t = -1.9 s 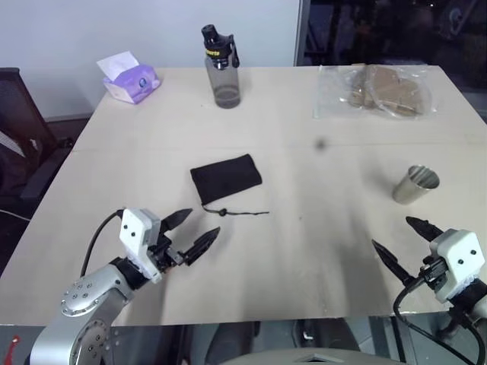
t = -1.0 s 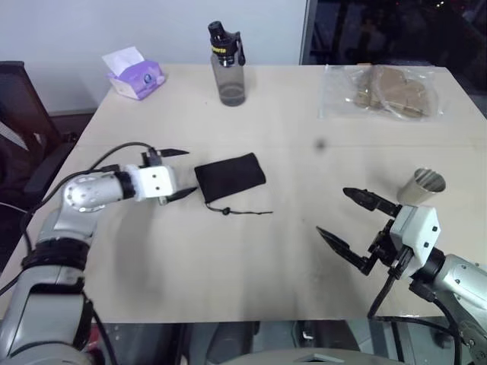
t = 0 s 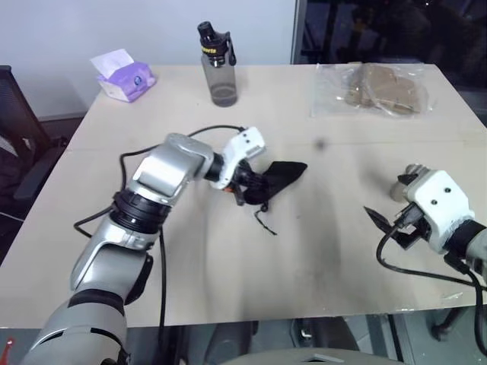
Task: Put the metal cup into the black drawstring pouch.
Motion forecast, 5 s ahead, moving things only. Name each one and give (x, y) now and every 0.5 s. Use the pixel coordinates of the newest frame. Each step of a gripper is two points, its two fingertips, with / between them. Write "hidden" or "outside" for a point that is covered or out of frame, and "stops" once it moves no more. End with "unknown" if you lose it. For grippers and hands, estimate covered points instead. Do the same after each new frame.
black drawstring pouch: (275, 180) (289, 171) (296, 163) (299, 159) (300, 160) (301, 154) (274, 173) (259, 174) (249, 173) (249, 168) (254, 156)
metal cup: (410, 183) (411, 184) (401, 183) (348, 177) (321, 179) (320, 177) (314, 174) (323, 176) (286, 173) (279, 174) hidden
left gripper: (267, 181)/(266, 187) (284, 173)/(281, 179) (294, 167)/(291, 173) (305, 167)/(302, 172) (317, 167)/(314, 172) (320, 167)/(317, 172) (306, 163)/(304, 169) (281, 167)/(278, 172) (276, 163)/(273, 169) (273, 163)/(271, 168) (286, 163)/(283, 170)
right gripper: (364, 206)/(397, 177) (384, 197)/(401, 180) (390, 188)/(397, 179) (340, 182)/(353, 174) (317, 181)/(330, 175) (317, 180)/(330, 175) (309, 181)/(322, 176) (324, 179)/(339, 180) (286, 179)/(303, 176) (273, 183)/(289, 178) (260, 177)/(274, 168)

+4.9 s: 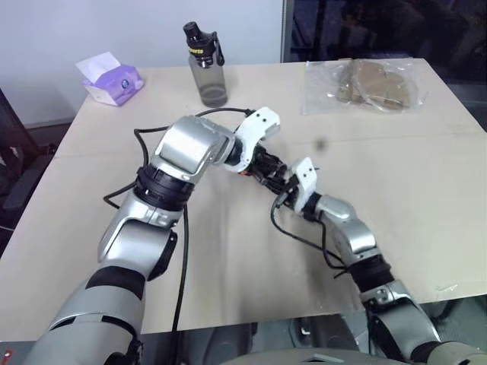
black drawstring pouch: (254, 158) (255, 149) (257, 143) (258, 140) (259, 146) (260, 155) (267, 155) (267, 154) (268, 153) (296, 154) (317, 158)
metal cup: hidden hidden hidden hidden hidden hidden (271, 159) (271, 158) (272, 157) (302, 155) (321, 158)
left gripper: (286, 165)/(283, 171) (284, 157)/(282, 163) (284, 154)/(282, 160) (284, 149)/(283, 156) (281, 147)/(281, 154) (279, 147)/(278, 153) (272, 145)/(271, 151) (272, 143)/(271, 149) (272, 141)/(271, 147) (296, 136)/(299, 147) (311, 122)/(320, 137)
right gripper: (262, 179)/(276, 170) (254, 170)/(267, 160) (252, 164)/(264, 153) (257, 163)/(270, 152) (267, 166)/(280, 151) (277, 170)/(290, 150) (290, 170)/(307, 152) (302, 150)/(313, 137) (315, 129)/(319, 122) (324, 102)/(326, 96) (331, 72)/(333, 66)

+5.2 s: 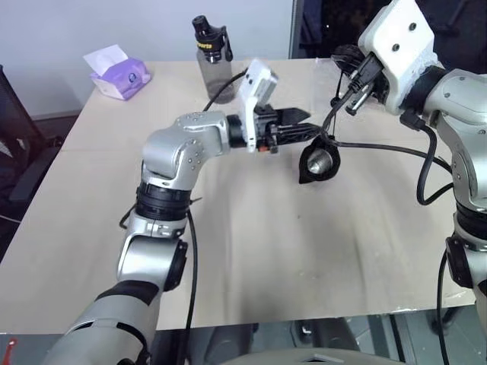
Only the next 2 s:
black drawstring pouch: (318, 160) (317, 160) (315, 160) (250, 106) (266, 160)
left gripper: (310, 115)/(322, 130) (342, 96)/(350, 115) (342, 119)/(346, 124) (267, 77)/(272, 84) (298, 160)/(311, 177)
right gripper: (334, 61)/(336, 55) (329, 65)/(332, 58) (342, 52)/(345, 46) (399, 20)/(401, 14) (371, 178)/(380, 172)

